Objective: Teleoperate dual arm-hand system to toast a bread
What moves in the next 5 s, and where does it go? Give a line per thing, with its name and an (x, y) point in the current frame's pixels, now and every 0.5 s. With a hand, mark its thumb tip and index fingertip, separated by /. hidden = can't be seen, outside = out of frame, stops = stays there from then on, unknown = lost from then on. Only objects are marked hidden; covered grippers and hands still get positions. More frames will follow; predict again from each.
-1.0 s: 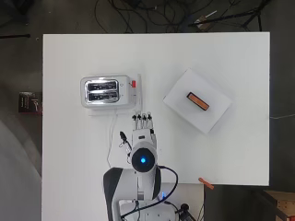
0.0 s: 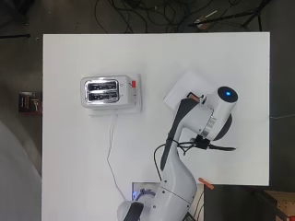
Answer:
slice of bread: (198, 101) (198, 101) (196, 107) hidden (124, 76) hidden hidden hidden (104, 86) stops
five-fingered robot hand: (192, 116)/(203, 97) (192, 110)/(202, 99) (192, 111)/(200, 104) (187, 99)/(195, 90) (134, 85)/(137, 74) (114, 84)/(115, 74) (105, 87)/(105, 78) (104, 93)/(106, 76) (125, 93)/(131, 78) (138, 94)/(139, 82) (139, 95)/(139, 82)

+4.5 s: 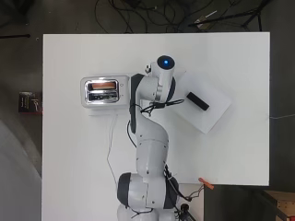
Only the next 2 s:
five-fingered robot hand: (138, 94)/(139, 82) (139, 95)/(139, 82) (139, 95)/(139, 82) (138, 93)/(139, 78) (127, 77)/(140, 56)

